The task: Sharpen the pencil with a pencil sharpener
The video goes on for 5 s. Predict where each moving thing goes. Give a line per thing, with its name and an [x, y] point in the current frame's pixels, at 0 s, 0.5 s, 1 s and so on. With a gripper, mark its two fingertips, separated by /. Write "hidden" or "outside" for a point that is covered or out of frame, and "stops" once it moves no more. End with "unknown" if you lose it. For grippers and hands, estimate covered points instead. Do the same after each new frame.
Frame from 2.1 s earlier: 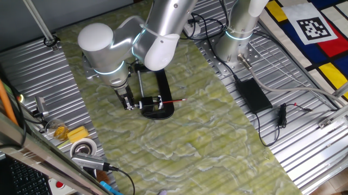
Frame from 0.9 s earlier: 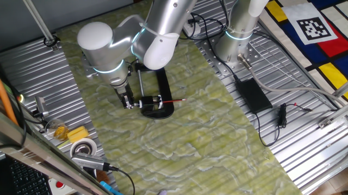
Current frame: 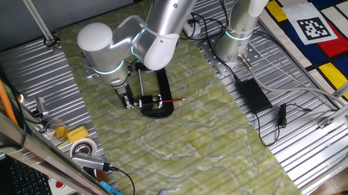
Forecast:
black and white pencil sharpener: [149, 102] [148, 102] [149, 102] [149, 102] [149, 101] [149, 101] [151, 102] [152, 105] [154, 108] [156, 111] [156, 111]
red pencil: [172, 100] [172, 100] [172, 100] [172, 100] [173, 100] [173, 100] [174, 101] [175, 101] [177, 103] [178, 105] [178, 105]
black C-clamp: [154, 89] [154, 89] [155, 89] [155, 89] [155, 88] [155, 88] [156, 89] [156, 91] [156, 94] [156, 97] [156, 97]
gripper: [132, 107]/[131, 105] [131, 105]/[131, 104] [132, 106]/[131, 104] [131, 105]/[131, 103] [131, 104]/[131, 102] [132, 104]/[131, 103] [133, 107]/[132, 105] [135, 111]/[134, 110] [137, 116]/[136, 115] [138, 118]/[137, 116] [138, 119]/[138, 118]

